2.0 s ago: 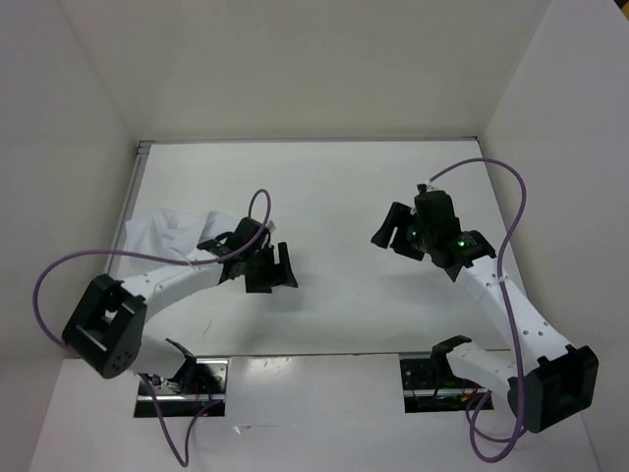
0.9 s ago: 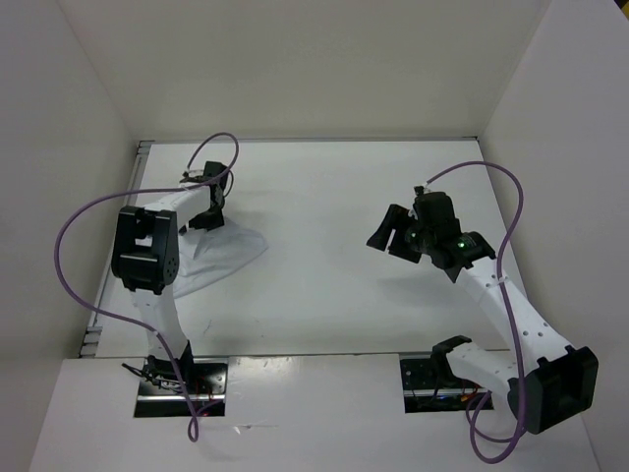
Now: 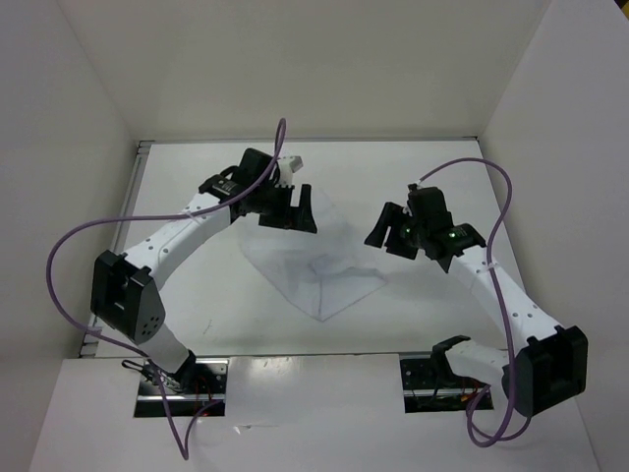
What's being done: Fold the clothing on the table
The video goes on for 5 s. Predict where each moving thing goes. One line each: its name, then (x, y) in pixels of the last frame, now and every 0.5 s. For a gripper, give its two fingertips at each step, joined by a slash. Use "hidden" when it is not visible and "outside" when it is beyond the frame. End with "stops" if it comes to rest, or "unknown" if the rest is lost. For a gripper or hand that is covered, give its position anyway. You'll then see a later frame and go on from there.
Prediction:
white cloth garment: (313, 256) (316, 256) (316, 256) (316, 256) (316, 256) (316, 256) (320, 256) (324, 202) (333, 141) (335, 167) (324, 191)
robot's left gripper: (289, 227)/(315, 230) (242, 222)/(260, 215) (241, 215)/(254, 207) (247, 230)/(258, 222) (256, 224)/(256, 224) (257, 224)/(257, 224) (259, 224)/(259, 224) (271, 138)/(271, 138) (263, 134)/(263, 134) (266, 124)/(266, 124) (254, 154)/(254, 154)
robot's right gripper: (367, 241)/(386, 248) (360, 216)/(380, 222) (343, 174)/(356, 175) (340, 191)/(350, 193) (337, 201)/(346, 203) (339, 198)/(349, 200) (334, 203)/(334, 203) (362, 134)/(362, 134) (381, 121)/(381, 121) (390, 120)/(390, 120) (385, 169)/(385, 169)

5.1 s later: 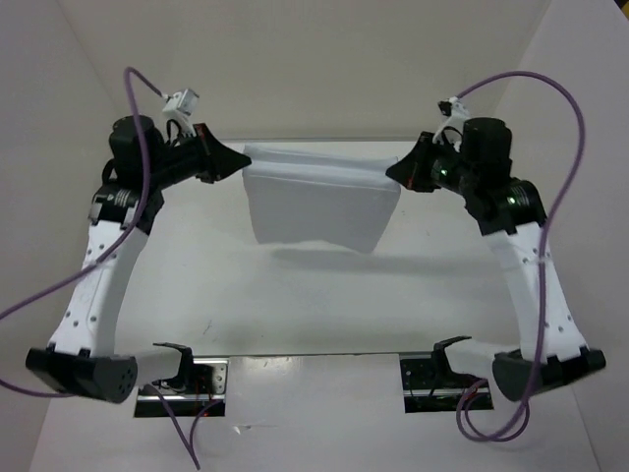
white cloth garment: (320, 197) (313, 243) (319, 225) (322, 232) (321, 238) (318, 244) (315, 254) (313, 265) stops
robot's left gripper: (249, 158)/(249, 158) (262, 170)/(262, 170) (273, 160)/(273, 160) (274, 199)/(274, 199) (273, 201)/(273, 201) (275, 213)/(275, 213) (255, 262)/(271, 254) (253, 230)/(270, 223) (249, 245)/(263, 239) (254, 246)/(263, 242) (259, 245)/(261, 244)
robot's right gripper: (390, 170)/(390, 170) (377, 185)/(377, 185) (372, 177)/(372, 177) (372, 200)/(372, 200) (372, 215)/(372, 215) (363, 232)/(363, 232) (354, 270)/(363, 272) (350, 239)/(358, 241) (368, 234)/(376, 236) (378, 238)/(387, 242) (377, 245)/(386, 249)

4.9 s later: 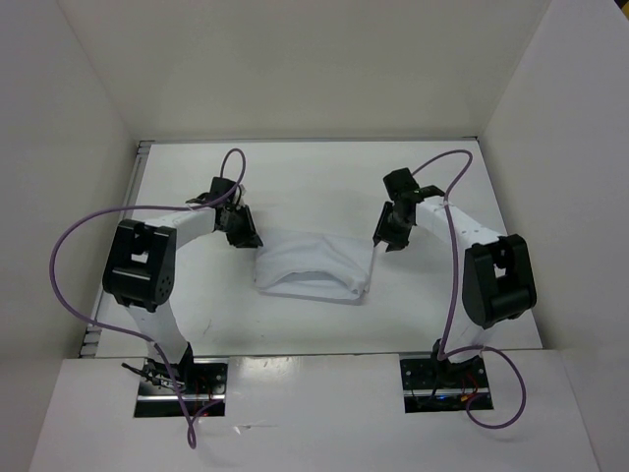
white cloth garment: (313, 265) (313, 265) (313, 265) (320, 254) (326, 243) (331, 230) (330, 220) (331, 216) (331, 215) (331, 217) (332, 221)
robot's left gripper: (258, 245)/(261, 244) (262, 245)/(262, 245) (263, 245)/(263, 245) (266, 240)/(266, 240) (270, 215)/(270, 215) (276, 200)/(276, 200) (282, 187)/(282, 187) (271, 187)/(289, 176) (276, 194)/(284, 189) (293, 217)/(297, 215) (289, 221)/(293, 219)
robot's right gripper: (377, 245)/(387, 249) (375, 250)/(384, 254) (372, 258)/(372, 258) (374, 244)/(374, 244) (387, 232)/(387, 232) (395, 217)/(395, 217) (391, 207)/(391, 207) (392, 198)/(397, 201) (361, 205)/(369, 208) (334, 207)/(340, 207) (328, 230)/(331, 229)

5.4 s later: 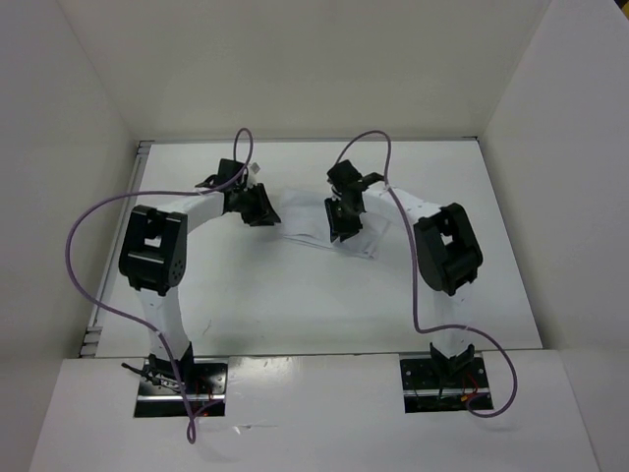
white cloth garment: (332, 223) (329, 225) (328, 225) (326, 229) (330, 245) (333, 255) (333, 255) (336, 251) stops
robot's left gripper: (275, 223)/(280, 221) (286, 187)/(293, 184) (299, 201)/(306, 199) (299, 201)/(306, 199) (318, 220)/(323, 219) (338, 230)/(342, 230) (347, 231)/(349, 231) (351, 234)/(351, 234) (362, 240)/(362, 240) (326, 219)/(327, 219) (293, 223)/(293, 223)
robot's right gripper: (333, 239)/(341, 239) (378, 228)/(393, 233) (377, 239)/(387, 245) (370, 242)/(370, 242) (381, 276)/(381, 276) (383, 280)/(383, 280) (383, 280)/(383, 280) (384, 279)/(384, 279) (359, 242)/(359, 242) (354, 250)/(354, 250) (356, 249)/(356, 249)

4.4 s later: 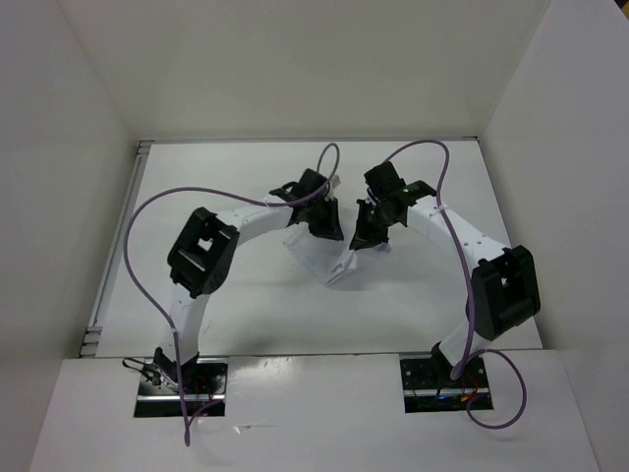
white cloth garment: (335, 249) (335, 248) (332, 245) (330, 244) (327, 244) stops
robot's left gripper: (340, 238)/(342, 238) (294, 211)/(294, 211) (299, 231)/(299, 231) (301, 238)/(301, 238) (302, 239)/(302, 239) (293, 237)/(293, 237) (318, 202)/(318, 202) (313, 241)/(313, 241) (305, 255)/(305, 255) stops
robot's right gripper: (353, 248)/(353, 248) (356, 251)/(356, 251) (338, 236)/(338, 236) (318, 236)/(318, 236) (308, 232)/(308, 232) (296, 227)/(306, 229) (351, 175)/(351, 175) (330, 203)/(330, 203) (323, 208)/(323, 208) (322, 220)/(322, 220) (309, 215)/(309, 215)

